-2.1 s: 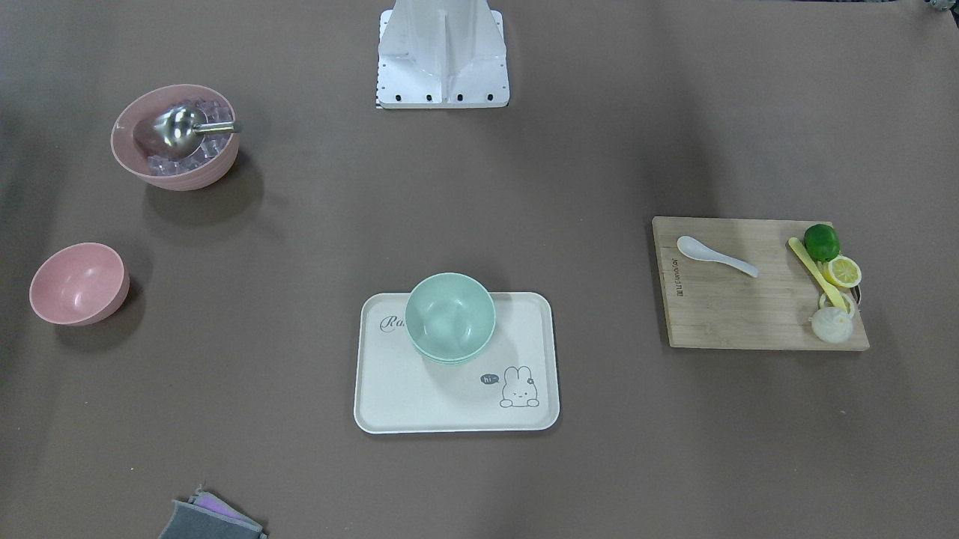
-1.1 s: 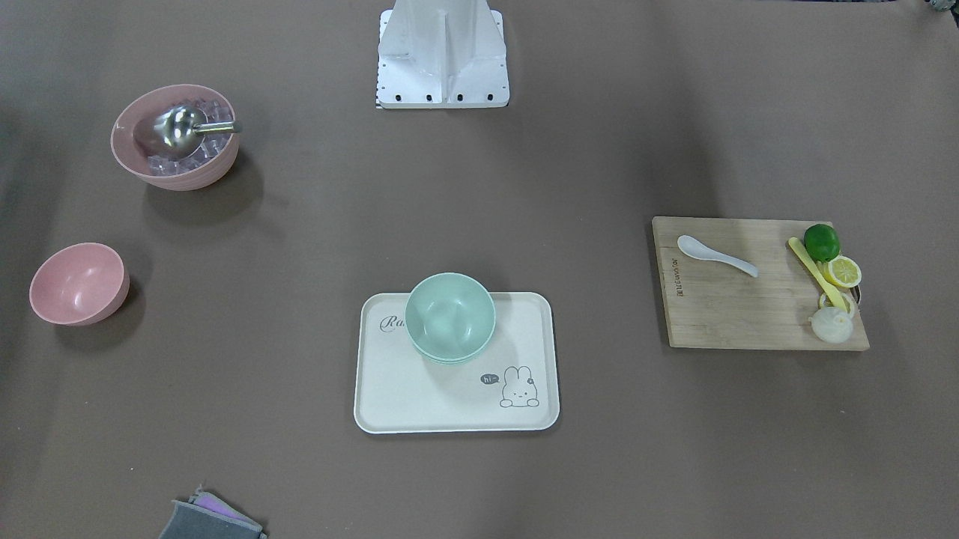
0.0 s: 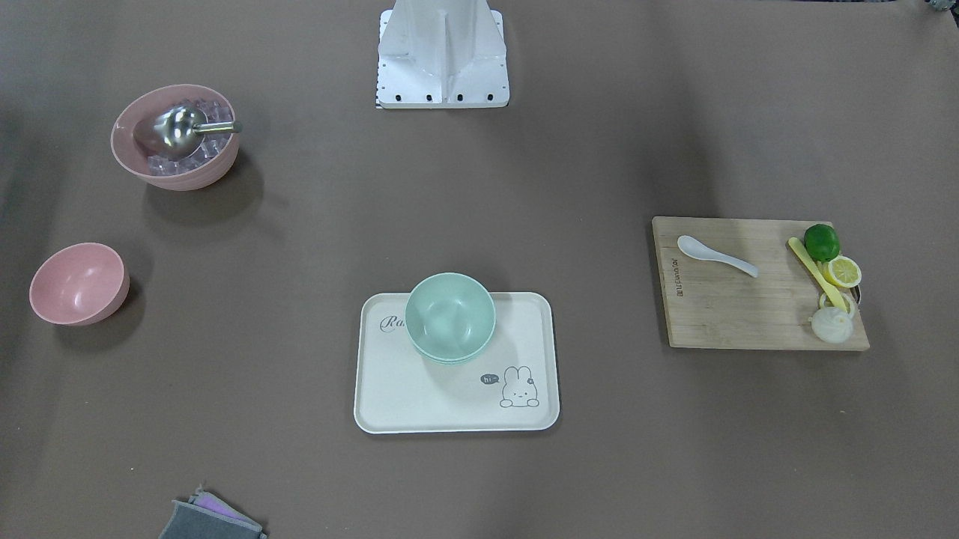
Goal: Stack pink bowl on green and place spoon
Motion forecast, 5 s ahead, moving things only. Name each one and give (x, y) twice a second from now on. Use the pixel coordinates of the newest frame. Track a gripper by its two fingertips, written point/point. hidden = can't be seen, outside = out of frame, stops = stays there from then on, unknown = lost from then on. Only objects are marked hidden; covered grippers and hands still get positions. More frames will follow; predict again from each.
small pink bowl: (79, 284) (79, 284) (79, 284) (79, 284) (79, 284) (79, 284) (79, 284) (87, 286) (130, 297) (221, 297) (323, 293)
robot's left gripper: outside outside outside outside outside outside outside outside outside/(957, 187) (891, 219)/(852, 232) (817, 241)/(778, 259)
robot's right gripper: outside outside outside outside outside (46, 256)/outside (61, 285)/(11, 288) (68, 295)/(50, 295) (98, 298)/(96, 298) (239, 305)/(237, 305) (382, 289)/(380, 288)

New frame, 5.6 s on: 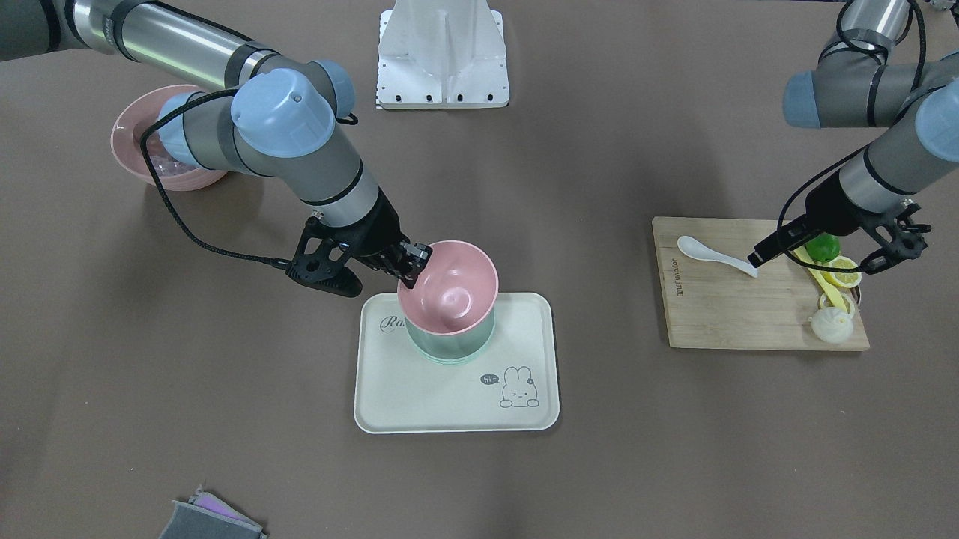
small pink bowl: (448, 289) (449, 286) (451, 303) (451, 311) stops
white spoon: (712, 255) (712, 255) (712, 255) (712, 255) (710, 251) (706, 243) (622, 247) (534, 277) (470, 316) (445, 342) (446, 340)
robot's left gripper: (790, 244)/(752, 262) (777, 249)/(742, 272) (742, 247)/(712, 276) (729, 248)/(701, 275) (728, 252)/(713, 268) (716, 256)/(714, 258) (635, 257)/(632, 259) (524, 298)/(521, 300) (482, 325)/(478, 327) (515, 295)/(476, 317) (694, 268)/(654, 278)
robot's right gripper: (412, 282)/(410, 282) (414, 280)/(412, 280) (420, 281)/(410, 279) (437, 281)/(386, 271) (432, 283)/(379, 271) (430, 284)/(377, 272) (371, 278)/(320, 267) (263, 278)/(213, 269) (240, 279)/(191, 270) (229, 281)/(180, 271) (109, 287)/(57, 282)

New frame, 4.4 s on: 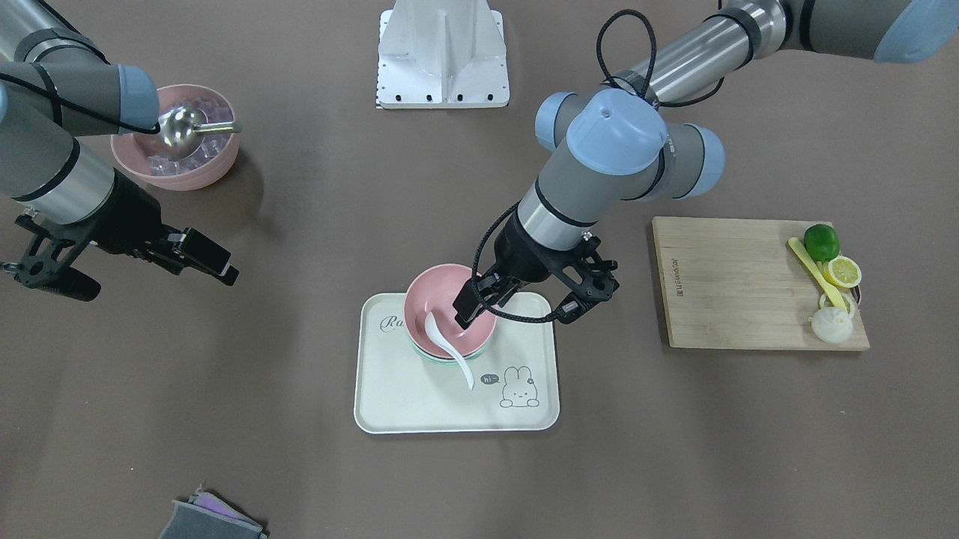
robot's left gripper: (496, 306)/(466, 324) (633, 276)/(594, 293) (874, 246)/(823, 242) outside/(947, 213) outside outside outside outside outside outside outside
robot's right gripper: (235, 280)/(186, 270) (157, 286)/(107, 279) outside outside outside outside outside outside outside outside outside

